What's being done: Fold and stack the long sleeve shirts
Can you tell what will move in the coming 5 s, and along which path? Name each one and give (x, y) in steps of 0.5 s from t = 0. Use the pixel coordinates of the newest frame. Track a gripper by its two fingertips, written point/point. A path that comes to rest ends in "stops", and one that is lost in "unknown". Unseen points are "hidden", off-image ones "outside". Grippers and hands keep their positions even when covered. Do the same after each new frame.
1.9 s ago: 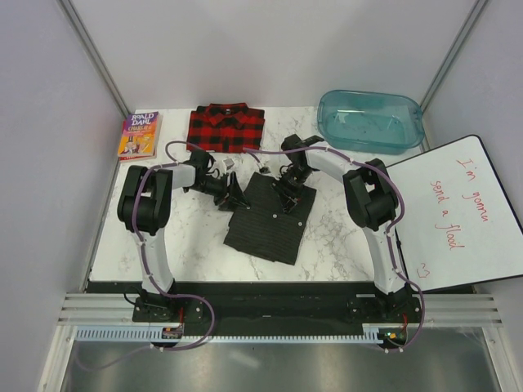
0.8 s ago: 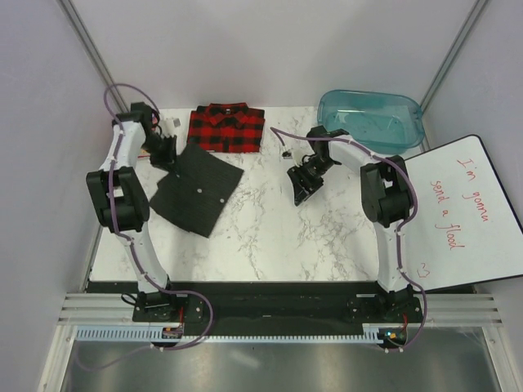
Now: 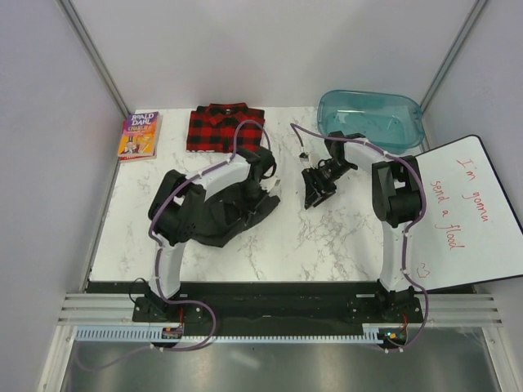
dark pinstriped shirt: (232, 213) (240, 215) (249, 217) (258, 220) (257, 219) (268, 228) (270, 225) stops
robot's left gripper: (247, 222)/(248, 223) (263, 189)/(276, 196) (227, 218)/(234, 223) (259, 247)/(261, 252) (236, 186)/(245, 193) (231, 227)/(234, 229) (235, 216)/(243, 225) (233, 194)/(239, 202) (231, 195)/(237, 202) (234, 200)/(236, 202) (236, 197)/(236, 197)
robot's right gripper: (305, 207)/(312, 206) (300, 207)/(308, 209) (277, 198)/(285, 201) (277, 190)/(277, 190) (280, 194)/(288, 191) (288, 205)/(288, 205) (277, 184)/(281, 180) (300, 205)/(305, 202) (302, 213)/(308, 209) (306, 215)/(306, 215) (312, 217)/(312, 217)

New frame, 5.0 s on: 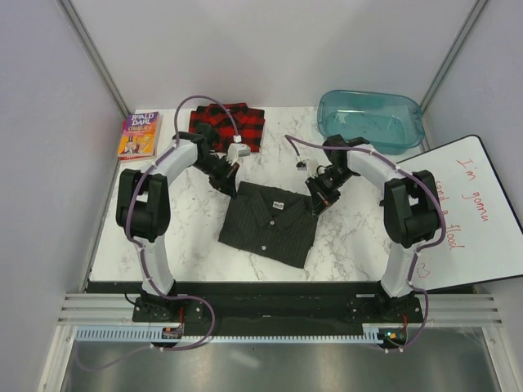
dark pinstriped shirt: (270, 224) (273, 216) (275, 212) (276, 210) stops
robot's left gripper: (236, 196)/(236, 196) (236, 198)/(236, 198) (217, 167)/(231, 176) (200, 162)/(218, 164) (205, 201)/(218, 198) (207, 192)/(219, 191) (210, 207)/(219, 204) (199, 209)/(211, 200) (197, 218)/(209, 207) (199, 220)/(209, 207) (215, 222)/(226, 209)
robot's right gripper: (313, 216)/(313, 216) (314, 206)/(314, 206) (311, 185)/(321, 178) (271, 190)/(274, 183) (258, 198)/(262, 192) (270, 184)/(276, 177) (271, 183)/(275, 179) (253, 177)/(258, 171) (242, 237)/(244, 234) (235, 246)/(239, 238) (241, 234)/(241, 234)

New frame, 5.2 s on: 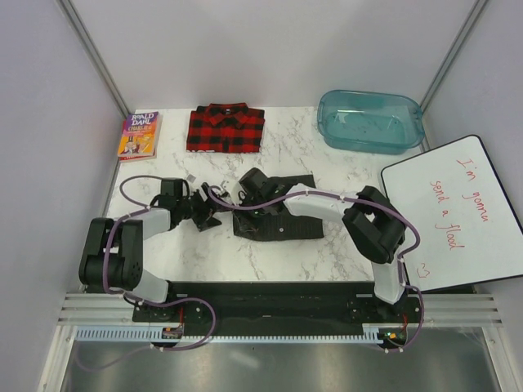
dark pinstriped shirt: (278, 208) (279, 209) (281, 210) (280, 211) (272, 191) (267, 158) (265, 132) (261, 116) (257, 112) (252, 110) (235, 111)
robot's left gripper: (221, 221)/(232, 208) (234, 218)/(245, 202) (236, 219)/(245, 202) (247, 203)/(252, 195) (256, 172)/(256, 172) (260, 138)/(260, 138) (261, 114)/(261, 114) (258, 98)/(258, 98) (257, 95)/(257, 95) (252, 92)/(252, 92) (227, 89)/(227, 89)
robot's right gripper: (241, 230)/(241, 230) (241, 229)/(241, 229) (238, 216)/(238, 216) (237, 215)/(237, 215) (260, 191)/(276, 178) (312, 165)/(334, 156) stops

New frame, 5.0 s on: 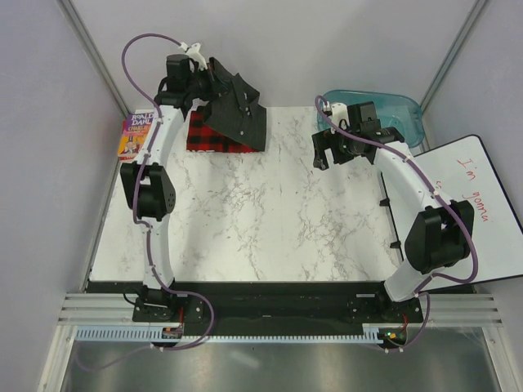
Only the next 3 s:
dark pinstriped shirt: (235, 109) (226, 123) (224, 123) (221, 127) stops
robot's left gripper: (228, 89)/(228, 89) (215, 106)/(215, 106) (207, 103)/(211, 103) (174, 122)/(188, 120) (179, 134)/(189, 133) (163, 140)/(181, 138) (196, 139)/(219, 147)
robot's right gripper: (315, 164)/(337, 155) (315, 165)/(336, 155) (315, 166)/(336, 156) (313, 168)/(334, 159) (307, 166)/(327, 156) (309, 161)/(330, 152) (328, 159)/(350, 151)

